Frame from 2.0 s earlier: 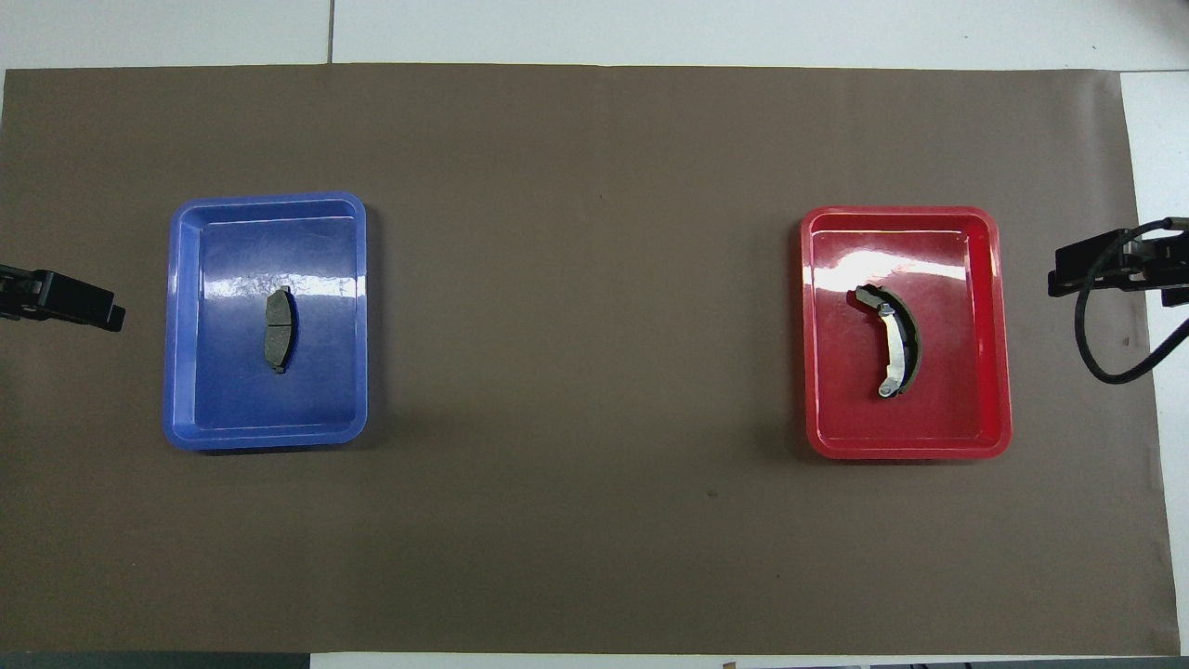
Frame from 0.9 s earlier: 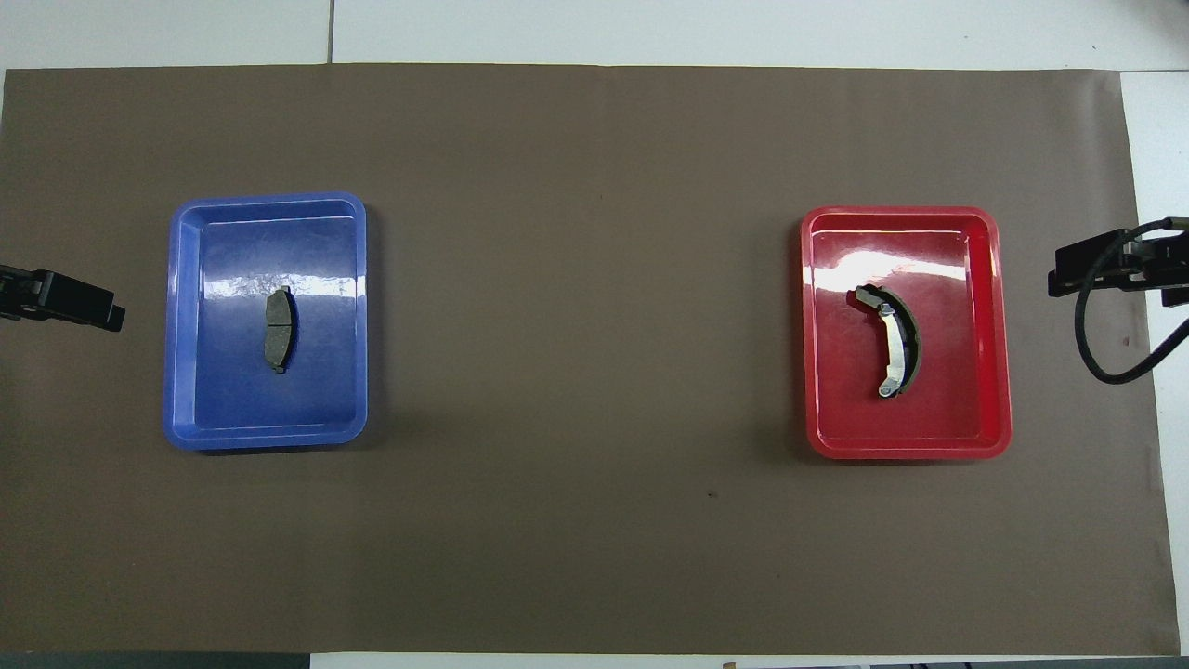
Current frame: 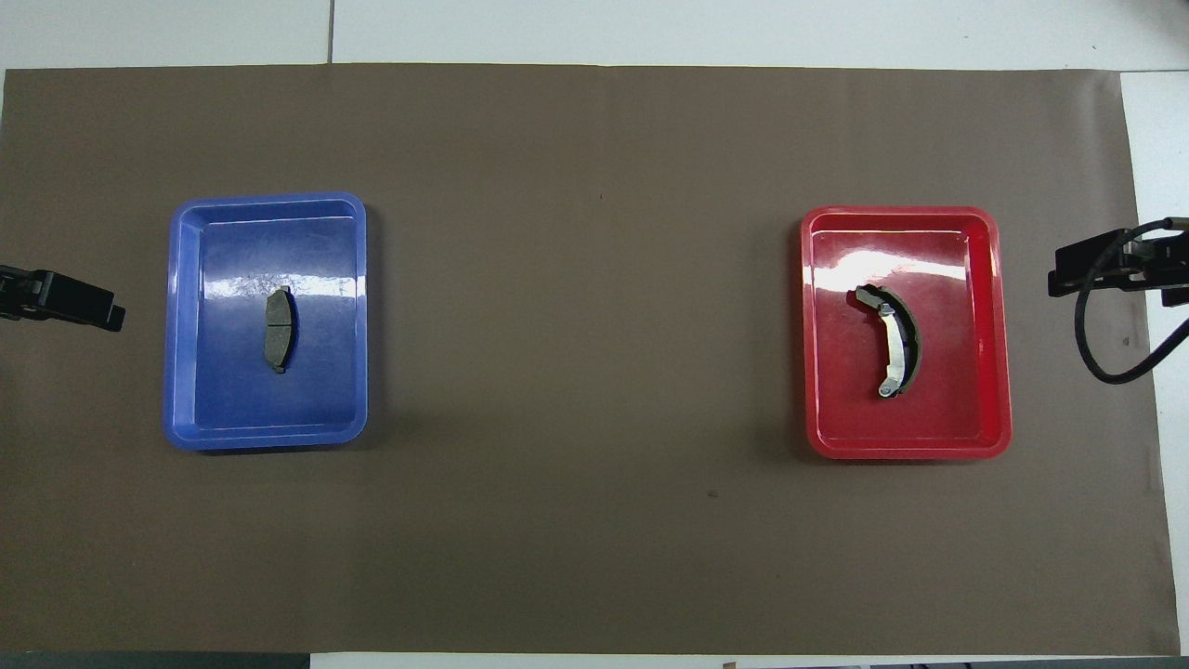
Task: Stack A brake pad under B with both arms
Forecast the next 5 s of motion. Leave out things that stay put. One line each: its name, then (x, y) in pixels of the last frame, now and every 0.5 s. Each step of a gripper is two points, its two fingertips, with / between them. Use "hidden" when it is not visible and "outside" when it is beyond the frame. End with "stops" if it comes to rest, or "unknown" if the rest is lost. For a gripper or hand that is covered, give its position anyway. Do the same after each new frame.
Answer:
small dark brake pad: (279, 329) (279, 329) (279, 329) (279, 329) (274, 325) (266, 318) (317, 304) (483, 308) hidden (591, 338) (591, 338)
curved brake shoe: (892, 340) (892, 340) (892, 340) (892, 340) (892, 340) (892, 340) (892, 340) (892, 340) (892, 340) (881, 338) (833, 313)
robot's left gripper: (104, 315)/(7, 307) (111, 301)/(15, 291) (192, 289)/(110, 279) (264, 309)/(194, 300) (293, 321)/(234, 316) (277, 328)/(251, 326) (323, 295)/(293, 292) (524, 301)/(496, 304) (602, 328)/(576, 329) (614, 327)/(553, 331) (436, 287)/(360, 291)
robot's right gripper: (1166, 292)/(1058, 283) (1166, 292)/(1058, 283) (1166, 292)/(1058, 283) (1164, 293)/(1056, 285) (1096, 282)/(998, 278) (988, 296)/(911, 301) (940, 321)/(874, 333) (931, 331)/(868, 342) (925, 335)/(871, 345) (914, 338)/(884, 343) (893, 307)/(861, 310)

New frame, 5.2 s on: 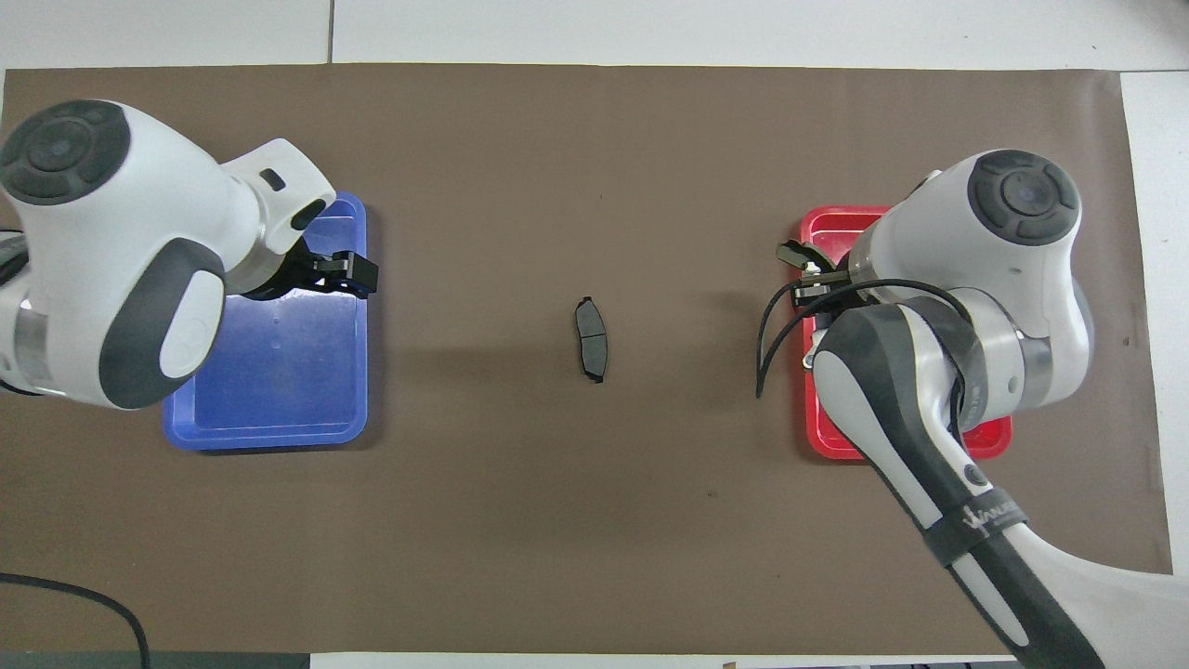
curved brake shoe: (817, 305) (682, 307) (619, 317) (599, 328) stops
robot's left gripper: (360, 283)/(281, 284) (233, 292)/(142, 286) (132, 318)/(35, 315) (111, 335)/(16, 333) stops
robot's right gripper: (845, 304)/(812, 307) (706, 306)/(673, 309) (635, 320)/(605, 324) (625, 320)/(595, 324) (618, 329)/(589, 333) (621, 330)/(592, 334) (625, 330)/(589, 335) (647, 320)/(582, 328) (797, 268)/(719, 259) (962, 276)/(875, 257) (1114, 326)/(1016, 306)

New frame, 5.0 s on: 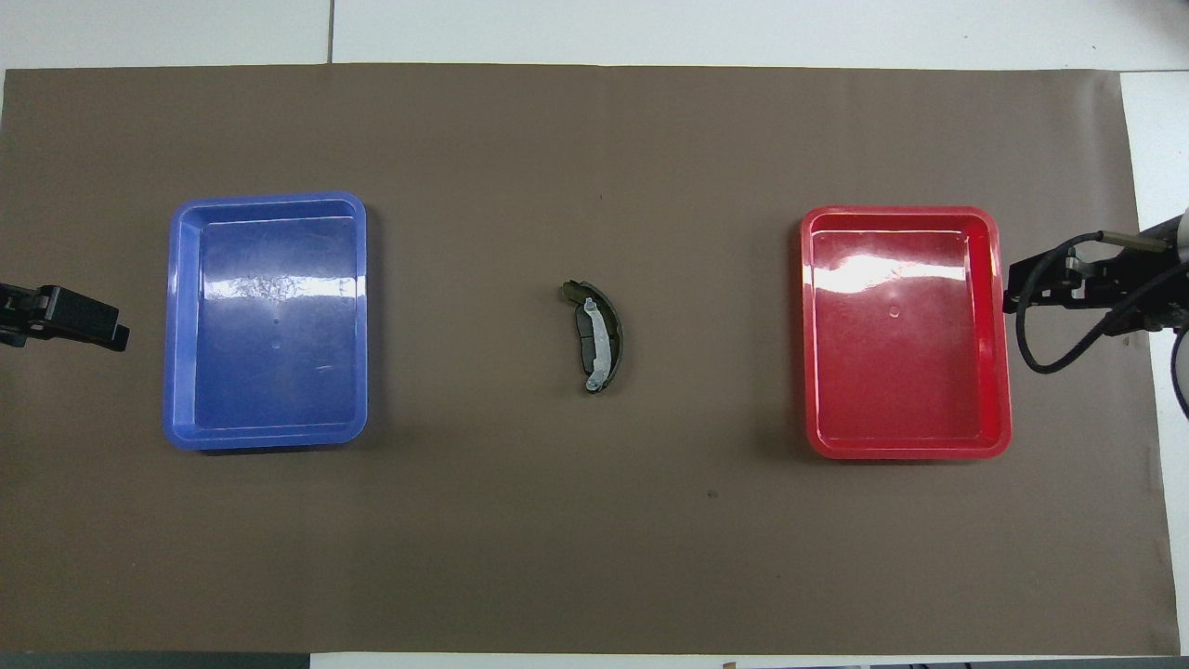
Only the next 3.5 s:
robot's right gripper: (1108, 322)/(1011, 302) (1144, 325)/(1036, 308) (1149, 316)/(1041, 298) (1155, 316)/(1047, 298) (1172, 316)/(1064, 295) (1160, 309)/(1051, 293) (1150, 299)/(1042, 291) (1156, 293)/(1048, 287)

